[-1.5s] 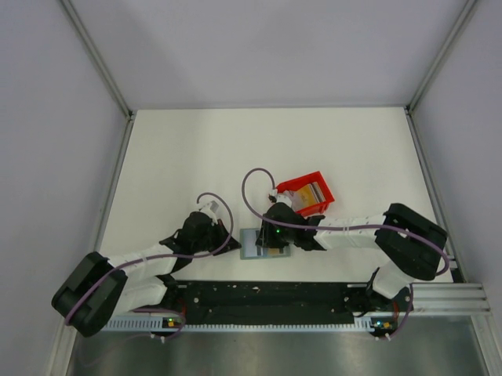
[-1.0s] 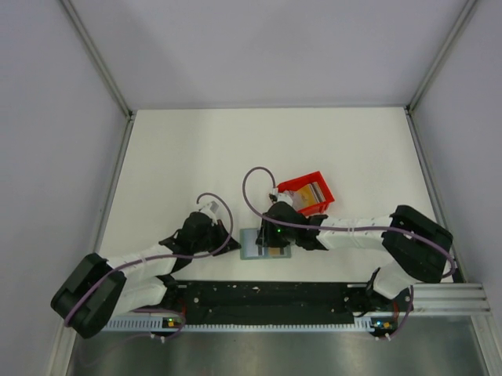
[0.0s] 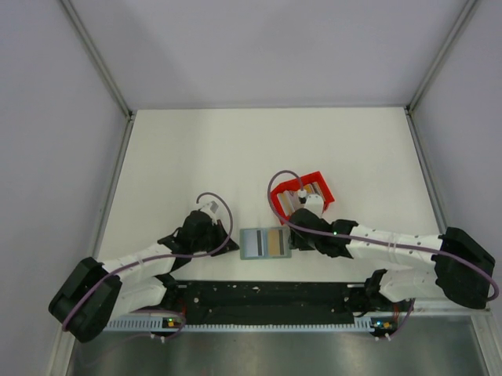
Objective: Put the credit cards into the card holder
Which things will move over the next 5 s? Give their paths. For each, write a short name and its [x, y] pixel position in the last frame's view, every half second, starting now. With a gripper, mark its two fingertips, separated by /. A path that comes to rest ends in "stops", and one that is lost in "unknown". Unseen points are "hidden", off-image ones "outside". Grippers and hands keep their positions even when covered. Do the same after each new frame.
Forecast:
robot's left gripper: [238, 247]/[238, 247] [238, 247]/[238, 247] [238, 247]/[238, 247] [239, 247]/[239, 247] [236, 244]/[243, 242] stops
robot's right gripper: [291, 239]/[302, 239] [289, 236]/[297, 236] [293, 236]/[295, 236] [296, 235]/[296, 235] [297, 236]/[297, 236] [292, 237]/[292, 237] [288, 240]/[288, 240] [290, 241]/[290, 241] [301, 237]/[301, 237] [315, 245]/[315, 245] [314, 242]/[325, 244]

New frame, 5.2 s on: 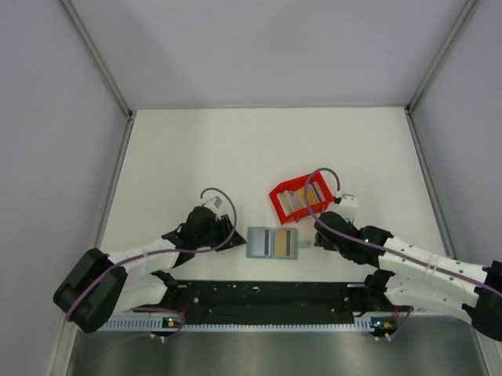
green card holder: [272, 243] [272, 243] [272, 243] [271, 243] [271, 243] [271, 243] [272, 242] [275, 242] [280, 241] stops
robot's left gripper: [239, 243]/[245, 241] [239, 243]/[245, 241] [239, 243]/[246, 241] [240, 244]/[247, 242] [245, 245]/[252, 242] [245, 244]/[251, 242] [248, 241]/[253, 239] [255, 240]/[260, 238] [268, 239]/[273, 237] [282, 245]/[286, 244] [283, 238]/[288, 238]
robot's right gripper: [318, 235]/[330, 237] [295, 234]/[298, 234] [293, 240]/[300, 240] [294, 241]/[300, 242] [292, 241]/[298, 242] [290, 241]/[295, 242] [290, 241]/[295, 241] [289, 241]/[294, 241] [289, 240]/[294, 241] [297, 238]/[303, 240] [308, 236]/[316, 237]

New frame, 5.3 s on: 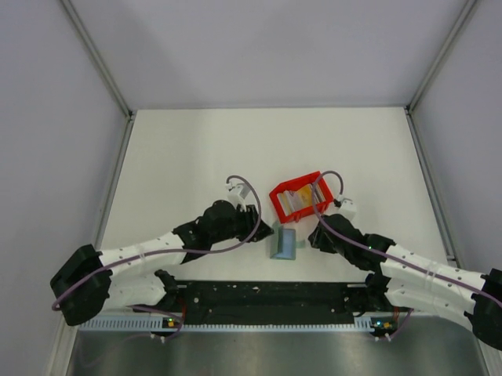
green card holder: [283, 242] [283, 242] [285, 243] [287, 243] [285, 243] [275, 242] [260, 241] [252, 240] stops
robot's left gripper: [267, 230]/[273, 231] [267, 244]/[272, 244] [275, 246]/[281, 247] [273, 244]/[280, 245] [268, 245]/[277, 245] [249, 242]/[260, 242] [233, 241]/[246, 240] [220, 240]/[245, 238] [219, 236]/[245, 233] [227, 239]/[249, 239] [234, 240]/[248, 240]
robot's right gripper: [311, 237]/[318, 238] [311, 237]/[319, 238] [306, 241]/[315, 243] [300, 245]/[312, 248] [293, 246]/[302, 248] [282, 248]/[288, 249] [265, 247]/[271, 247] [257, 247]/[263, 246] [259, 248]/[267, 246] [266, 239]/[274, 238] [272, 237]/[275, 237]

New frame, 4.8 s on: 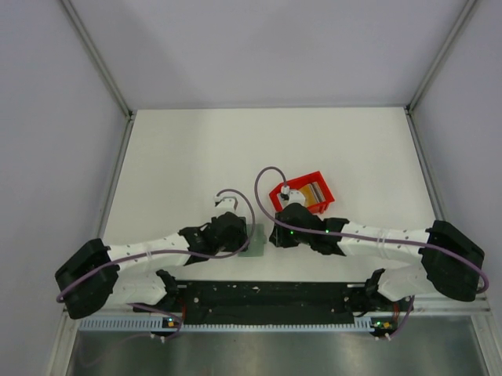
robot's left gripper: [232, 240]/[248, 241] [238, 241]/[251, 241] [241, 241]/[250, 241] stops
robot's right gripper: [271, 238]/[275, 237] [272, 236]/[274, 236] [268, 236]/[270, 236] [266, 238]/[267, 238] [262, 238]/[263, 238] [261, 237]/[262, 237] [261, 238]/[261, 238] [259, 237]/[259, 236] [260, 236]/[261, 236] [264, 233]/[264, 233] [268, 237]/[269, 236]

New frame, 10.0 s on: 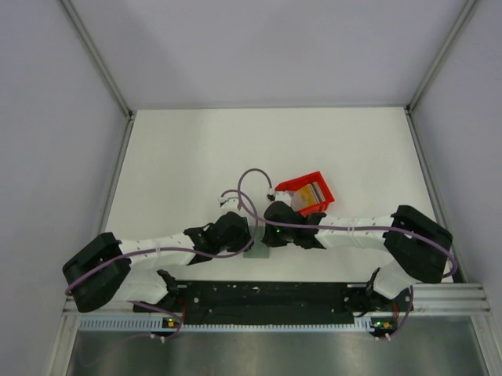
robot's right gripper: [264, 240]/[265, 240] [264, 240]/[264, 240] [261, 240]/[263, 240] [261, 239]/[262, 239] [261, 238]/[262, 238] [261, 238]/[262, 238] [261, 238]/[262, 238] [264, 234]/[266, 234] [267, 233]/[269, 232] [275, 232]/[278, 231] [271, 235]/[275, 235]

